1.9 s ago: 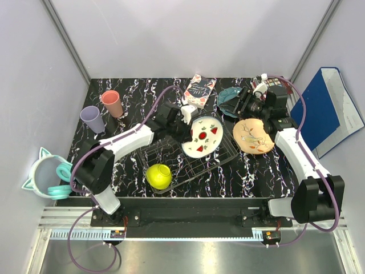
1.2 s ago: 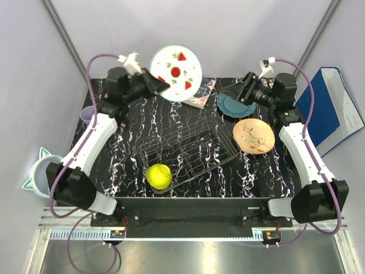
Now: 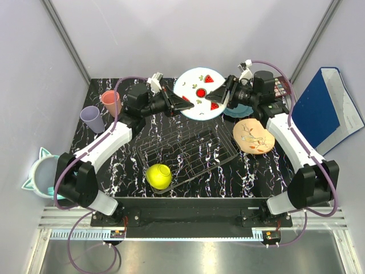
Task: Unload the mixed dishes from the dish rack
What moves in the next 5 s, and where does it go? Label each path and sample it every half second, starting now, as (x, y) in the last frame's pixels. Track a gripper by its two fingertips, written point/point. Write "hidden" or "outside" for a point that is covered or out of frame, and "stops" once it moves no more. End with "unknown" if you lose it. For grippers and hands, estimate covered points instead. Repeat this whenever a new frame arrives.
white watermelon-pattern plate: (201, 94) (200, 89) (179, 76) (175, 76) (173, 77) (178, 84) (180, 87) (180, 88) (181, 89) (185, 91) (188, 93)
left gripper: (194, 105)/(190, 108) (193, 101)/(189, 104) (174, 89)/(170, 93) (171, 89)/(167, 93) (169, 91)/(165, 94) (172, 97)/(169, 100) (174, 100)/(171, 102) (174, 100)/(171, 103) (176, 101)/(172, 104) (179, 103)/(176, 106) (182, 102)/(177, 108)
right gripper: (205, 97)/(217, 110) (208, 93)/(219, 106) (224, 85)/(235, 98) (227, 78)/(238, 91) (232, 74)/(242, 86) (246, 85)/(252, 94) (250, 92)/(255, 99) (233, 93)/(241, 102) (216, 87)/(223, 100) (206, 87)/(212, 97) (197, 92)/(202, 96)

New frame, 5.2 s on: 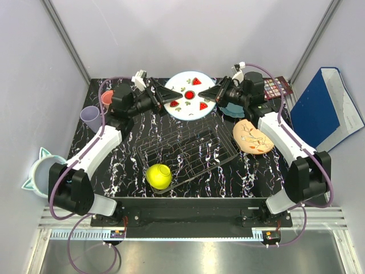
white watermelon-pattern plate: (190, 96) (214, 94) (238, 91) (240, 93) (237, 95) (236, 99) (239, 103) stops
left gripper: (183, 95)/(174, 111) (176, 98)/(168, 114) (170, 101)/(162, 116) (168, 103)/(160, 117) (169, 104)/(161, 117) (169, 106)/(161, 119) (169, 109)/(161, 122) (172, 112)/(163, 125) (173, 112)/(164, 125) (172, 113)/(163, 125) (160, 130)/(150, 142)
right gripper: (198, 94)/(202, 98) (221, 94)/(225, 97) (245, 94)/(248, 97) (246, 95)/(249, 99) (243, 97)/(247, 101) (241, 98)/(249, 106) (245, 98)/(254, 109) (250, 101)/(258, 111) (254, 91)/(263, 101) (255, 73)/(266, 85) (228, 89)/(238, 100)

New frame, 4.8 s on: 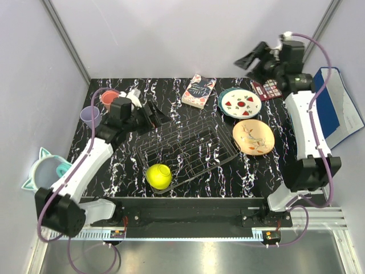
yellow-green bowl: (159, 176) (159, 176) (159, 176) (158, 175) (154, 169) (153, 162) stops
wire dish rack: (188, 154) (188, 154) (188, 154) (187, 153) (187, 150) (189, 147) stops
left gripper: (171, 119)/(159, 130) (149, 141)/(141, 154) (143, 157)/(135, 166) (148, 159)/(138, 169) (148, 149)/(140, 158) (149, 138)/(143, 146) (149, 127)/(142, 134) (149, 118)/(141, 125) (154, 140)/(145, 151) (157, 151)/(146, 164) (159, 152)/(146, 165)
right gripper: (235, 63)/(248, 76) (220, 115)/(228, 124) (227, 130)/(233, 135) (229, 137)/(234, 140) (230, 141)/(234, 144) (230, 146)/(235, 147) (225, 130)/(232, 134) (219, 113)/(228, 119) (206, 127)/(216, 131) (199, 134)/(210, 138) (197, 134)/(209, 138)

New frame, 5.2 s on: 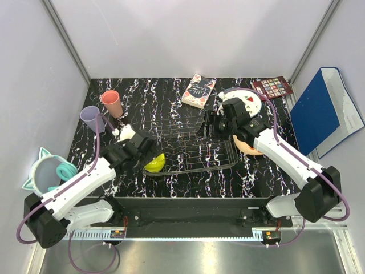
yellow-green bowl: (153, 160) (153, 159) (153, 157) (153, 153) (153, 149) (153, 148) (153, 148) (153, 147) (153, 146) stops
left gripper: (159, 152)/(145, 166) (160, 153)/(146, 167) (162, 154)/(146, 168) (163, 149)/(148, 163) (164, 144)/(150, 157) (159, 140)/(147, 152) (152, 137)/(142, 147) (145, 133)/(137, 142) (144, 132)/(136, 140) (145, 133)/(137, 141) (147, 135)/(139, 144)
right gripper: (197, 134)/(208, 139) (197, 135)/(208, 140) (197, 136)/(208, 141) (197, 137)/(208, 142) (197, 138)/(208, 143) (188, 143)/(198, 146) (176, 148)/(185, 149) (165, 153)/(172, 152) (160, 151)/(167, 151) (158, 146)/(165, 147) (157, 145)/(164, 146)

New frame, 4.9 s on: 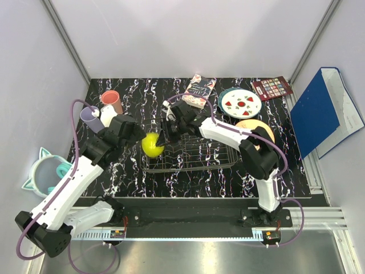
yellow-green bowl: (153, 145) (151, 142) (152, 138) (154, 138) (154, 138) (153, 140) (151, 138) (149, 132) (150, 141) (152, 144) (157, 144)
wire dish rack: (189, 144) (189, 143) (190, 143) (190, 142) (190, 142) (190, 143) (188, 142) (187, 136) (187, 142) (188, 145) (192, 150)
left gripper: (146, 134)/(138, 143) (151, 139)/(142, 148) (158, 137)/(147, 145) (161, 135)/(151, 141) (163, 135)/(152, 139) (161, 139)/(153, 141) (157, 138)/(151, 140) (156, 133)/(150, 135) (159, 140)/(154, 143) (162, 140)/(158, 144) (166, 142)/(162, 145)
right gripper: (156, 144)/(163, 146) (159, 145)/(166, 145) (161, 144)/(170, 145) (167, 136)/(176, 137) (182, 122)/(194, 129) (188, 129)/(198, 135) (189, 128)/(200, 135) (190, 127)/(200, 135) (191, 129)/(201, 137) (192, 133)/(202, 139) (191, 134)/(201, 140)

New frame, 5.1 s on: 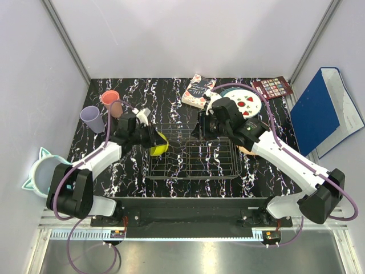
yellow-green bowl: (158, 144) (157, 129) (164, 114) (172, 125) (182, 136) (181, 130) (180, 124) (182, 112) (180, 107) (180, 105) (184, 112)
left gripper: (167, 142)/(163, 146) (167, 127)/(163, 131) (174, 120)/(169, 123) (178, 132)/(174, 135) (182, 144)/(178, 147) (182, 137)/(178, 140) (181, 129)/(177, 133) (172, 109)/(171, 125) (158, 114)/(160, 131) (148, 118)/(153, 135) (148, 115)/(156, 134)
right gripper: (191, 134)/(201, 140) (191, 135)/(201, 140) (191, 119)/(201, 125) (194, 125)/(204, 130) (198, 133)/(206, 135) (196, 129)/(203, 131) (194, 125)/(199, 126) (192, 114)/(196, 116) (190, 109)/(194, 110) (189, 107)/(193, 108) (192, 112)/(198, 112)

